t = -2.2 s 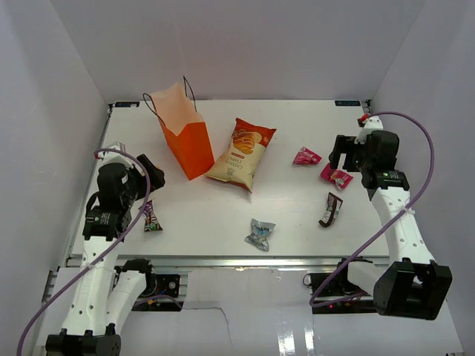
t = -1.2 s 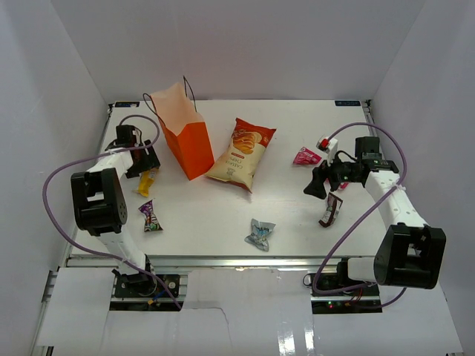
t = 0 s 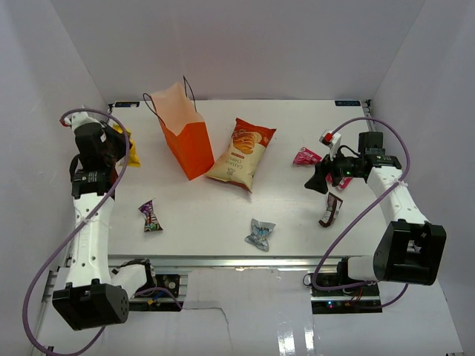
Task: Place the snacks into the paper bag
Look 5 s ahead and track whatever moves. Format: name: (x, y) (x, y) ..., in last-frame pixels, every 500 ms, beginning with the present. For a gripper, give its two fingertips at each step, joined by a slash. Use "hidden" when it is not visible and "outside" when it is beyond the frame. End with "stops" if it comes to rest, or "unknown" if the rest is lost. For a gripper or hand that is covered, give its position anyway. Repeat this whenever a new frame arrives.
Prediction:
yellow snack packet: (128, 145) (161, 90) hidden hidden hidden hidden hidden hidden hidden hidden hidden
silver snack packet: (260, 234) (260, 234) (260, 234) (260, 234) (260, 234) (260, 235) (261, 236) (250, 204) (217, 114) (177, 85) hidden
robot's left gripper: (122, 139)/(126, 136) (154, 76)/(157, 73) (169, 80)/(174, 75) (163, 79)/(181, 68) (139, 118)/(164, 114) (142, 182)/(163, 170) (146, 191)/(165, 178) (148, 195)/(166, 182) (152, 199)/(170, 185) (153, 204)/(170, 189) (151, 210)/(167, 193)
robot's right gripper: (305, 185)/(315, 171) (304, 185)/(315, 172) (305, 190)/(316, 176) (300, 195)/(312, 181) (262, 227)/(271, 208) (256, 236)/(267, 216) (257, 237)/(263, 226) (259, 226)/(260, 223) (218, 115)/(219, 111) (166, 92)/(169, 88) (170, 93)/(173, 88)

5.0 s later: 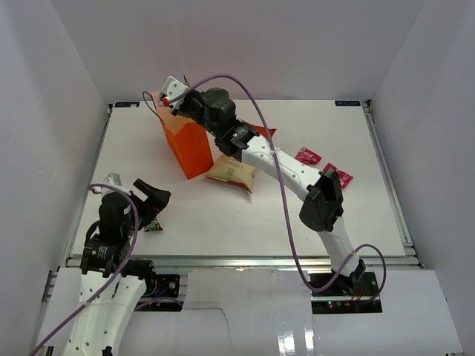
purple candy packet: (151, 217) (151, 217) (151, 217) (151, 218) (151, 218) (152, 203) (148, 116) (163, 92) hidden hidden hidden
robot's left gripper: (151, 208)/(168, 192) (149, 217)/(165, 197) (146, 216)/(162, 195) (141, 222)/(159, 203) (145, 227)/(160, 214) (154, 210)/(158, 207) (157, 129)/(161, 127) (173, 101)/(177, 98) (170, 103)/(185, 92) (168, 118)/(189, 112) (168, 177)/(186, 172)
robot's right gripper: (170, 90)/(172, 86) (170, 101)/(177, 89) (173, 108)/(179, 95) (239, 165)/(243, 139) (275, 185)/(283, 167) (276, 186)/(283, 168) (278, 185)/(285, 167) (280, 188)/(289, 170) (283, 187)/(293, 170) (304, 178)/(323, 172) (319, 196)/(338, 191)

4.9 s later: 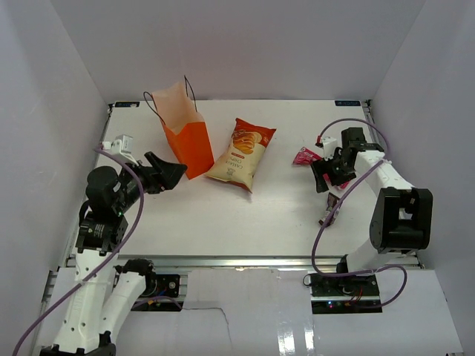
brown snack bar: (331, 210) (331, 210) (330, 202) (281, 161) (192, 108) hidden hidden hidden hidden hidden hidden
robot's left gripper: (167, 168)/(185, 165) (169, 179)/(186, 174) (167, 184)/(185, 179) (167, 184)/(185, 179) (166, 190)/(183, 185) (165, 193)/(182, 188) (166, 194)/(183, 188) (171, 193)/(187, 186) (172, 192)/(188, 184) (175, 189)/(192, 179) (175, 187)/(191, 178)
robot's right gripper: (317, 191)/(335, 183) (324, 208)/(345, 211) (331, 207)/(334, 208) (267, 150)/(269, 146) (176, 97)/(178, 92) (166, 104)/(181, 85) (206, 106)/(226, 87) (260, 128)/(275, 133) (255, 124)/(270, 132) (254, 126)/(268, 134) (255, 127)/(261, 131)

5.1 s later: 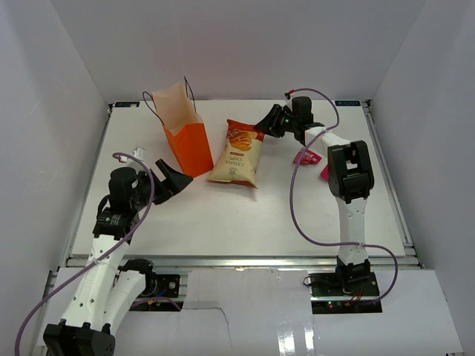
cassava chips bag: (239, 154) (254, 143) (248, 91) (188, 45) (144, 73) (144, 60) (147, 43) (153, 50) (157, 65) (160, 74) (163, 77)
robot's left gripper: (175, 187)/(191, 178) (174, 187)/(190, 178) (172, 185)/(189, 177) (170, 186)/(186, 180) (165, 193)/(182, 188) (164, 197)/(182, 191) (165, 197)/(182, 191) (165, 198)/(182, 193) stops
robot's right gripper: (255, 127)/(260, 130) (266, 118)/(267, 118) (265, 71)/(265, 71) (214, 18)/(214, 18) (157, 46)/(158, 46) (159, 29)/(159, 29) (169, 15)/(169, 15) (161, 40)/(161, 40) (163, 44)/(164, 44) (165, 53)/(165, 53) (168, 55)/(168, 55)

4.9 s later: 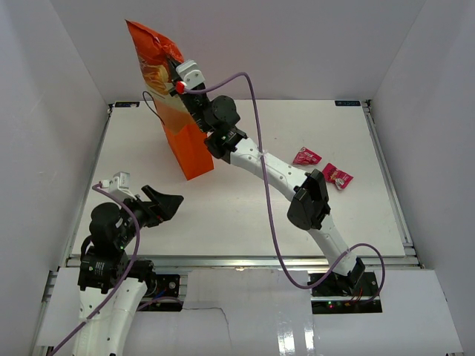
cassava chips bag: (163, 75) (163, 81) (165, 93) (172, 105) (180, 118) stops
pink snack packet: (336, 177) (336, 177) (336, 177) (336, 177) (336, 177) (336, 177) (335, 175) (329, 174) (307, 193) (268, 205) (251, 196)
robot's left gripper: (164, 202)/(181, 196) (164, 203)/(181, 197) (163, 206)/(180, 200) (162, 206)/(180, 200) (161, 206)/(179, 201) (171, 204)/(187, 197) (176, 203)/(190, 194) (187, 201)/(196, 189) (217, 211)/(227, 198) (246, 205)/(258, 192) (253, 201)/(254, 200)
robot's right gripper: (167, 54)/(167, 54) (167, 61)/(167, 61) (166, 70)/(168, 69) (153, 74)/(178, 59) (252, 101)/(270, 78) (331, 186)/(349, 173) (335, 188)/(346, 177) (336, 180)/(338, 177) (312, 198)/(312, 198) (277, 210)/(277, 210) (261, 204)/(261, 200)

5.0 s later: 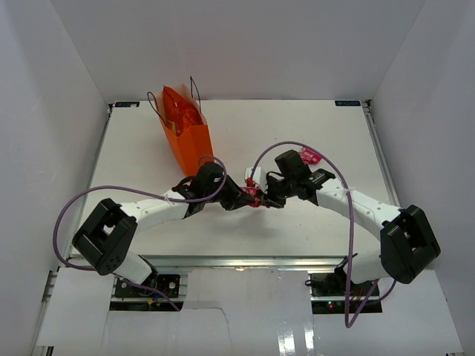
pink snack packet: (252, 197) (213, 146) (178, 98) (186, 99) (193, 113) hidden hidden hidden hidden hidden hidden
pink snack packet: (307, 157) (307, 157) (307, 157) (307, 157) (307, 157) (307, 157) (309, 158) (310, 159) (270, 136) (186, 98) hidden
robot's left gripper: (253, 201)/(254, 200) (237, 177)/(237, 177) (168, 102)/(168, 102) (180, 102)/(180, 102) (171, 103)/(192, 94) (157, 124)/(182, 118) (162, 166)/(183, 158) (164, 167)/(184, 158) (166, 170)/(185, 161) (163, 176)/(181, 168) (160, 183)/(177, 174)
robot's right gripper: (261, 204)/(261, 200) (279, 181)/(285, 159) (290, 173)/(299, 155) (299, 168)/(310, 152) (304, 156)/(319, 147) (303, 168)/(310, 152) (300, 169)/(301, 161) (302, 163)/(302, 163) (269, 141)/(269, 141) (178, 98)/(178, 97) (170, 100)/(174, 93)

